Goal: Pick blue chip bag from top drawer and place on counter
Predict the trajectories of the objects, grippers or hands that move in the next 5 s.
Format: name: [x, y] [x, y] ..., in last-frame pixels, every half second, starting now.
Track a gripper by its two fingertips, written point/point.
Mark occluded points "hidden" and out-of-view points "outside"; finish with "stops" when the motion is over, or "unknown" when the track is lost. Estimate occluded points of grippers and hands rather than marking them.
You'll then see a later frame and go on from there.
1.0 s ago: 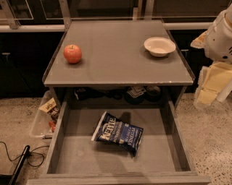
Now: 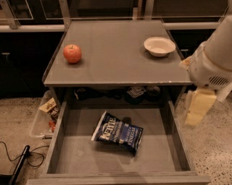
blue chip bag: [118, 133] [118, 133] [118, 133] [118, 133] [118, 133] [118, 133] [117, 134] [117, 135] [117, 135] [118, 130] [121, 122]
robot gripper: [180, 64]/[190, 125] [167, 87]/[177, 146] [161, 95]/[169, 151] [149, 103]/[151, 155] [131, 112]/[127, 157] [128, 117]/[124, 153] [125, 121]/[120, 149] [122, 125]/[118, 146] [121, 127]/[119, 142] [123, 122]/[121, 136] [125, 113]/[123, 128]

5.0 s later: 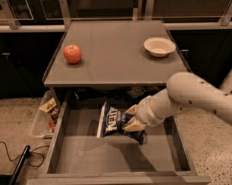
blue chip bag: [121, 122] [132, 99] [136, 89] [135, 84] [136, 67] [135, 50] [128, 47] [124, 47] [125, 51] stops
robot gripper: [125, 113]/[123, 128] [138, 88]/[136, 105] [142, 77]/[140, 94] [142, 72]/[139, 89] [143, 56]/[140, 73] [142, 40]/[139, 56] [134, 38]/[131, 53] [130, 38]/[126, 51] [131, 42]/[127, 55] [131, 43]/[127, 56] [131, 43]/[127, 57]

